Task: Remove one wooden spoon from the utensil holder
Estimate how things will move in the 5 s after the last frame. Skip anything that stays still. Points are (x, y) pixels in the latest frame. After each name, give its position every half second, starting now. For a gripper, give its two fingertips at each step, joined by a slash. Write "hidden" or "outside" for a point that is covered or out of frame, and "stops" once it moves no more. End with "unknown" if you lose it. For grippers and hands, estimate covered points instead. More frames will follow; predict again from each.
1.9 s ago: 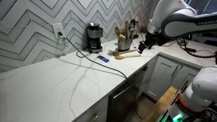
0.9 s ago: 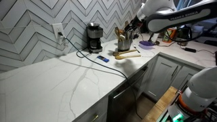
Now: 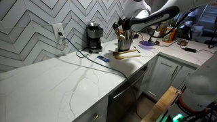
wooden spoon: (121, 38) (121, 38) (121, 38) (121, 37) (121, 35) (121, 29) (123, 25) (124, 23) (126, 24) (128, 33) (128, 44)
gripper: (122, 26)/(115, 29) (122, 27)/(114, 30) (121, 27)/(116, 29) (119, 28)/(118, 28) (119, 25)/(119, 25) (120, 19)/(120, 19) (123, 13)/(122, 14) (122, 11)/(121, 11) (123, 13)/(123, 13) (123, 20)/(122, 21) (122, 35)/(121, 35)

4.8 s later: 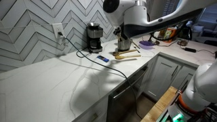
wooden spoon: (129, 40) (127, 51) (127, 56) (127, 57) (126, 59) (125, 60) stops
gripper: (122, 29)/(122, 30) (121, 41)/(120, 41) (120, 45)/(120, 46) (120, 46)/(120, 46) (118, 49)/(118, 49) (117, 53)/(117, 53) (116, 55)/(116, 56) (117, 55)/(116, 59) (117, 54)/(115, 62) (119, 54)/(115, 63) (120, 53)/(115, 60)

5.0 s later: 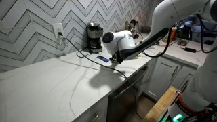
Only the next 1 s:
gripper: (120, 53)/(115, 60) (122, 52)/(116, 58) (126, 46)/(118, 50)

